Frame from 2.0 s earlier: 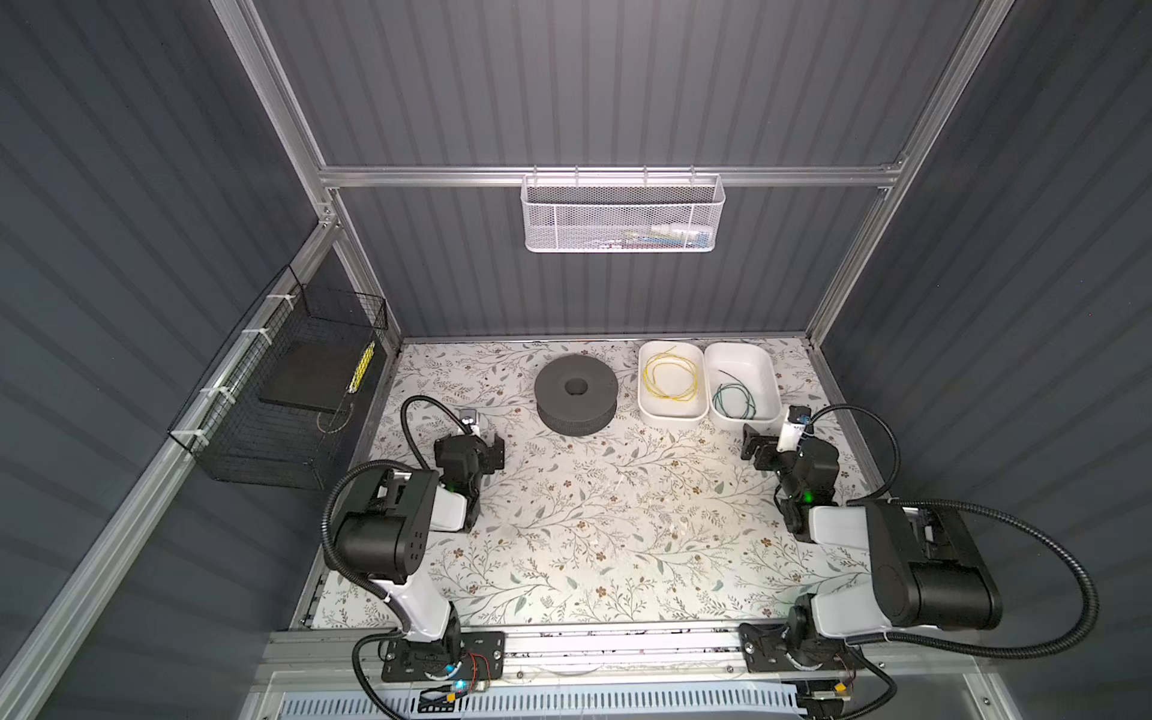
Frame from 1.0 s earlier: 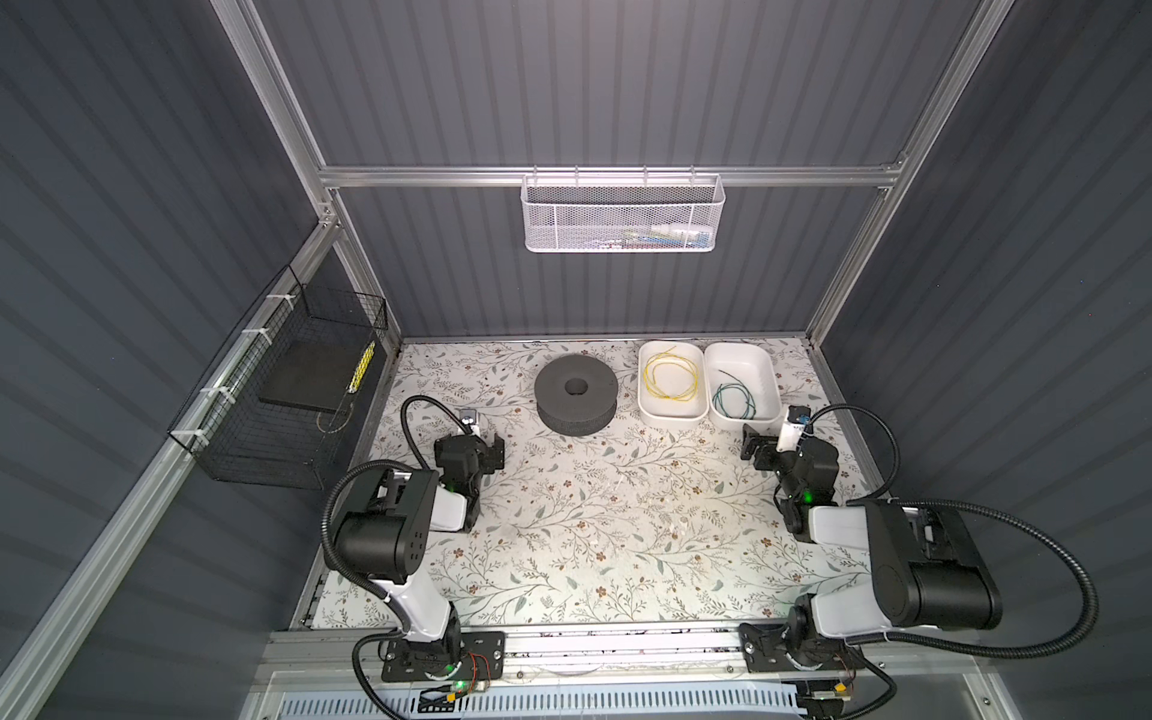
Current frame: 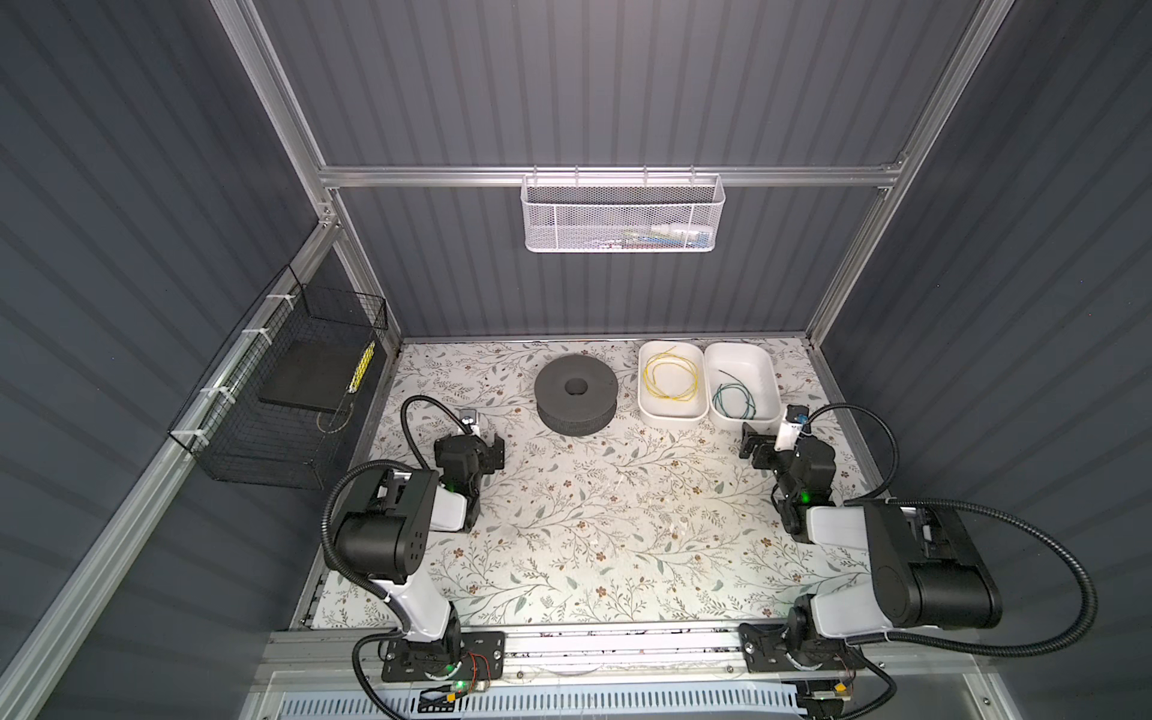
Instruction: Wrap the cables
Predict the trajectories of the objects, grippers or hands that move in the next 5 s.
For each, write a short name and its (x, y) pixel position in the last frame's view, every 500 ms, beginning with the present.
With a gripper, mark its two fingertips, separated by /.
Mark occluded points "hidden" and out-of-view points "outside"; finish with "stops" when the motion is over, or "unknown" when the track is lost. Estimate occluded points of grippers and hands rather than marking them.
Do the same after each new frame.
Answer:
robot's left gripper: (452, 436)/(494, 436) (452, 436)/(494, 436) (449, 428)/(492, 428) (427, 391)/(472, 375) (439, 435)/(474, 408) (523, 421)/(533, 410) (543, 406)/(546, 396) (545, 397)/(548, 389) (549, 396)/(550, 392) (550, 391)/(551, 390) (541, 393)/(541, 392)
robot's right gripper: (746, 421)/(787, 422) (746, 421)/(789, 422) (742, 399)/(787, 399) (750, 382)/(796, 396) (744, 429)/(771, 441) (728, 438)/(744, 448) (726, 434)/(742, 444) stops

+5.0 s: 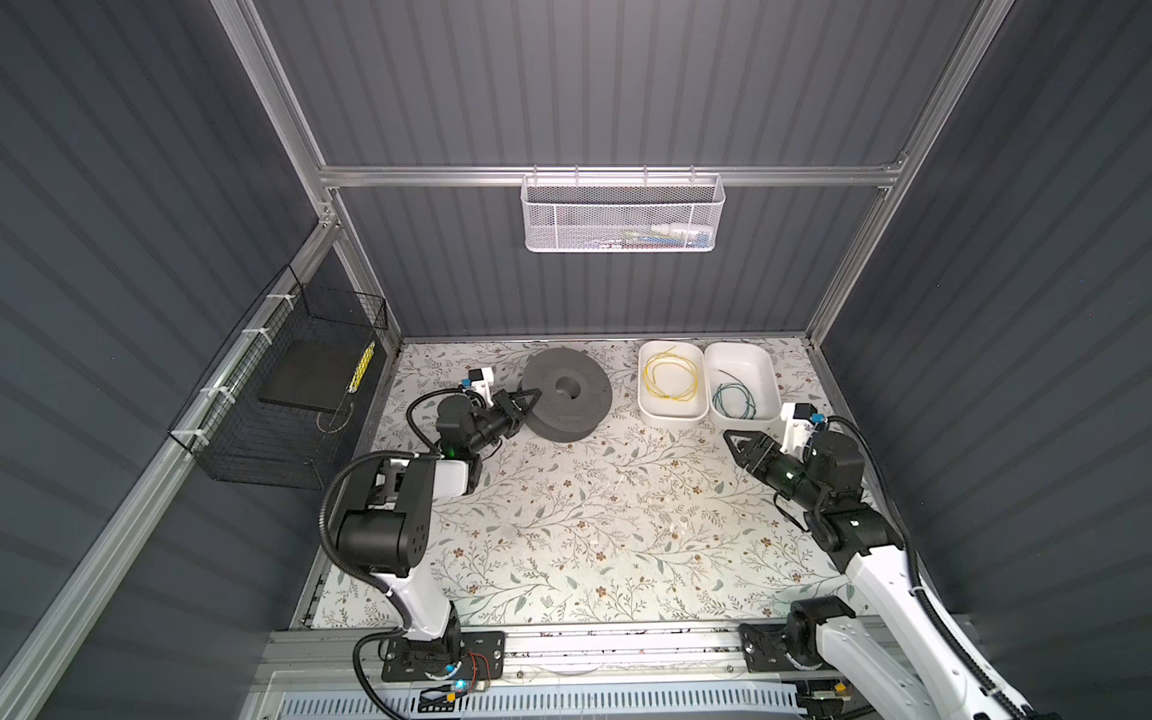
dark grey spool: (565, 394) (639, 466) (643, 490) stops
robot's left gripper: (541, 393)/(541, 392) (609, 462)/(610, 461) (615, 485)/(615, 485) (601, 492)/(608, 488) (580, 490)/(602, 481) (539, 477)/(572, 467) (515, 482)/(552, 470) (520, 482)/(561, 473) (523, 476)/(566, 469) stops
robot's right gripper: (726, 432)/(738, 440) (745, 437)/(758, 445) (742, 448)/(756, 458) (742, 446)/(757, 458) (740, 444)/(756, 456) (742, 442)/(759, 452) (723, 429)/(731, 432) (694, 380)/(703, 384) (682, 387)/(692, 391) (677, 377)/(686, 382) (681, 376)/(682, 376)

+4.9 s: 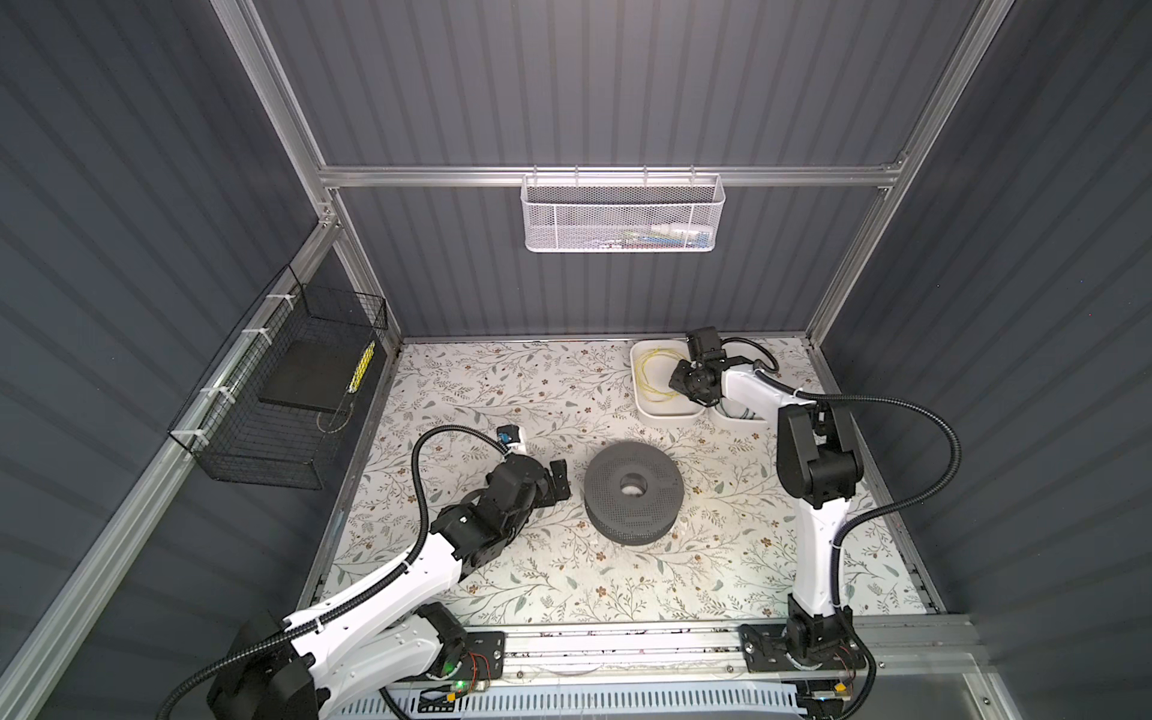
yellow cable: (664, 374) (668, 342) (667, 369) (666, 396) (665, 413) (664, 414) (663, 412) (664, 392) (663, 378) (657, 386) (652, 393)
robot's left gripper: (519, 470)/(563, 463) (520, 466)/(564, 460) (574, 432)/(601, 433) (621, 394)/(654, 402) (625, 386)/(649, 392) (632, 389)/(645, 393) (619, 394)/(621, 395) (583, 412)/(584, 412) (538, 432)/(553, 428) (598, 392)/(626, 400) (654, 420)/(679, 442)
robot's right gripper: (681, 380)/(682, 381) (686, 351)/(686, 351) (683, 393)/(683, 393) (690, 414)/(690, 414) (686, 422)/(686, 422) (686, 422)/(686, 422) (683, 422)/(683, 422) (687, 403)/(687, 403) (702, 395)/(702, 395) (698, 399)/(698, 399) (683, 413)/(683, 413)

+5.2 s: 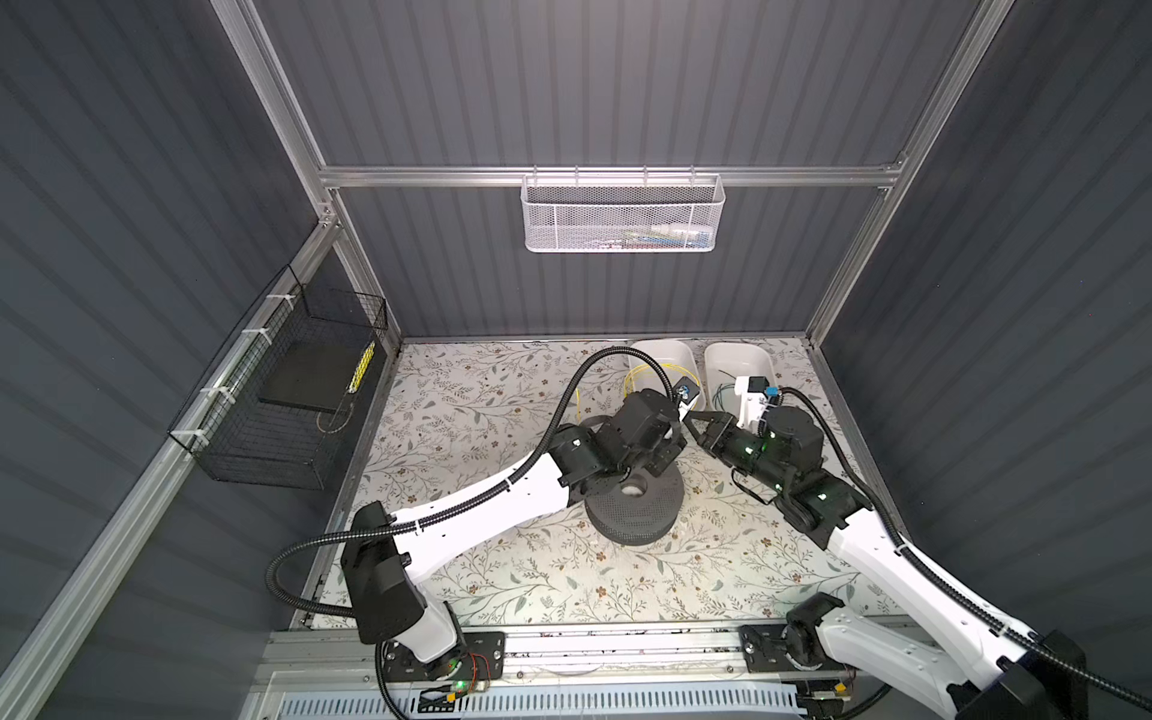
yellow cable: (653, 394) (659, 395) (656, 400) (649, 408) (645, 404) (649, 406) (661, 404) (676, 398) (706, 388) (718, 396) (712, 382)
robot's left gripper: (657, 416)/(679, 436) (663, 429)/(673, 439) (669, 437)/(670, 437) (664, 442)/(665, 443) (660, 432)/(661, 433) (665, 437)/(666, 438) (668, 438)/(669, 438) (659, 429)/(660, 430) (605, 435)/(606, 436) (578, 440)/(579, 441) (571, 436)/(572, 437)
robot's right gripper: (683, 414)/(683, 414) (682, 416)/(682, 416) (681, 418)/(681, 418) (688, 414)/(692, 418) (701, 415)/(705, 420) (681, 418)/(685, 423) (679, 416)/(681, 418) (711, 401)/(711, 401) (768, 387)/(768, 387) (806, 377)/(806, 377) (802, 373)/(802, 373)

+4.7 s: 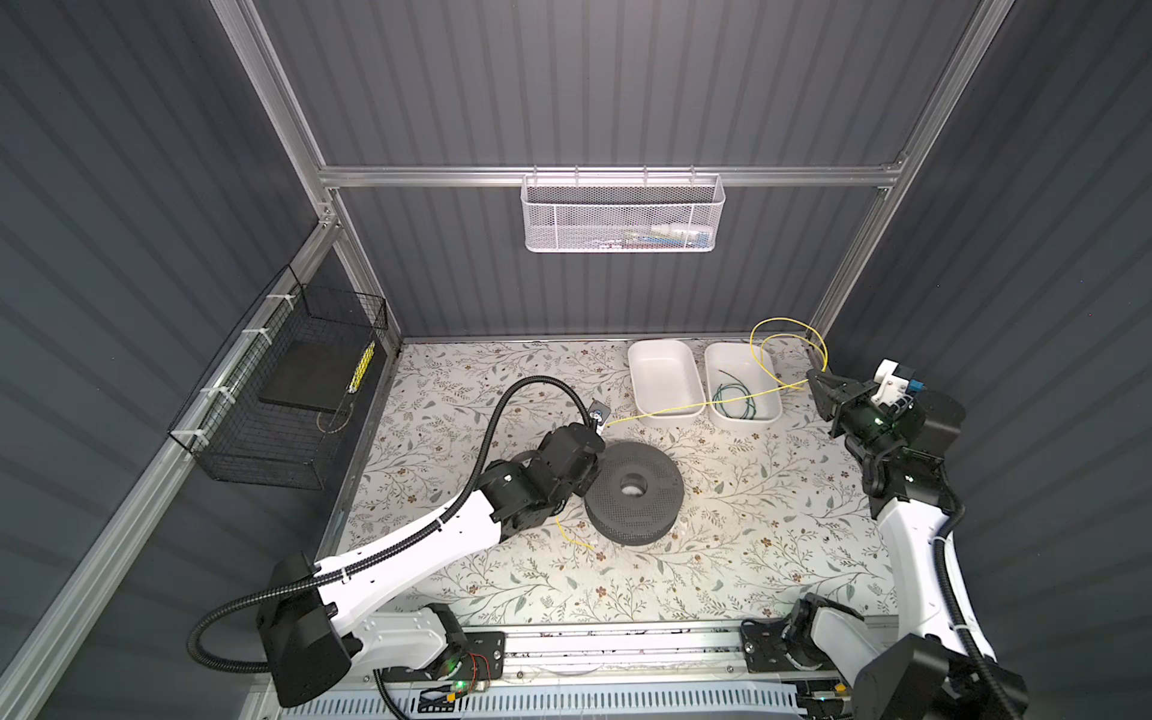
yellow cable: (724, 392) (704, 374) (661, 400) (612, 446) (599, 457) (587, 459) stops
robot's left gripper: (576, 442)/(577, 442) (551, 421)/(575, 436) (552, 347)/(592, 372) (684, 410)/(703, 433) (697, 397)/(712, 414) (696, 402)/(710, 419) (700, 410)/(705, 416) (701, 416)/(702, 417) (688, 422)/(689, 424) stops
robot's right gripper: (809, 373)/(809, 373) (789, 371)/(789, 371) (754, 371)/(754, 372) (723, 384)/(723, 385) (714, 396)/(714, 396) (709, 398)/(710, 398) (706, 400)/(706, 400) (704, 402)/(704, 402) (737, 378)/(742, 383) (719, 415)/(723, 421) (714, 412)/(716, 416)

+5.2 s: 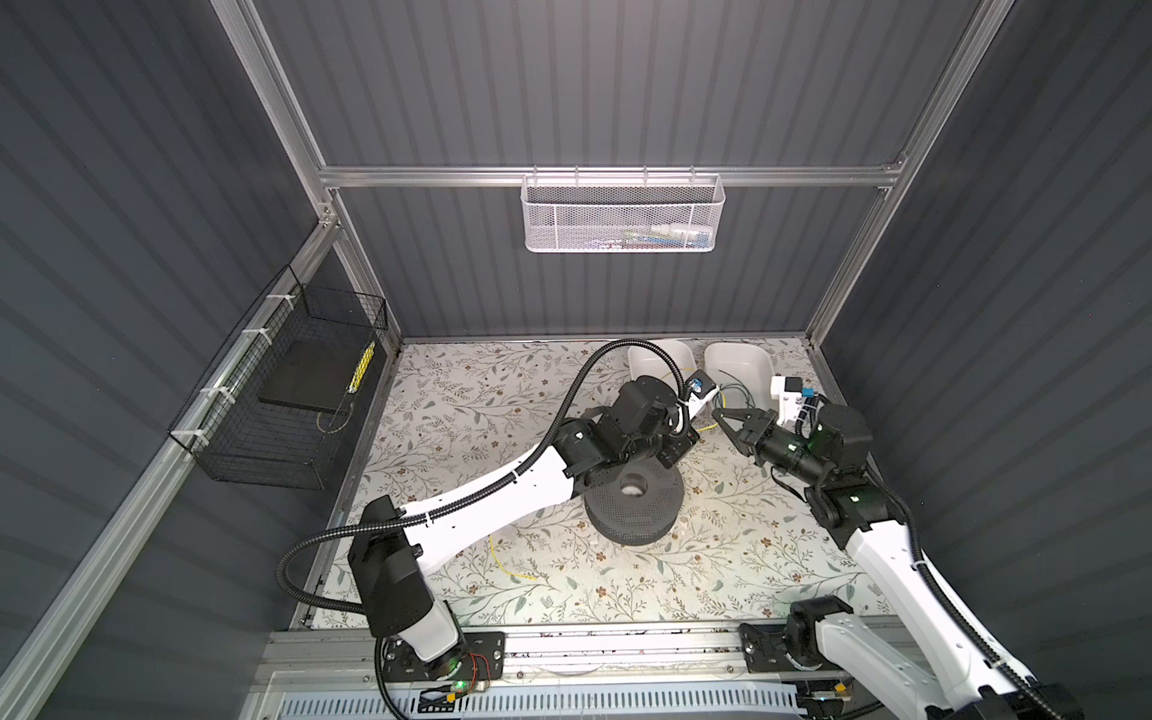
yellow cable: (583, 463) (604, 451) (673, 389) (676, 396) (665, 396) (647, 393) (591, 425) (572, 438) (560, 450) (549, 463) (547, 467)
robot's left gripper: (692, 418)/(693, 419) (683, 417)/(684, 418) (620, 420)/(621, 421) (583, 421)/(584, 422) (570, 427)/(577, 434) (569, 345)/(604, 372) (702, 400)/(721, 429) (711, 401)/(722, 419) (712, 419)/(713, 419) (702, 437)/(702, 437) (703, 441)/(703, 442)
robot's right gripper: (713, 413)/(713, 414) (732, 387)/(732, 387) (804, 345)/(804, 345) (823, 343)/(823, 343) (806, 361)/(806, 361) (774, 370)/(774, 370) (739, 385)/(740, 385) (732, 394)/(732, 394) (727, 397)/(727, 397) (725, 396)/(727, 401) (725, 385)/(726, 390)

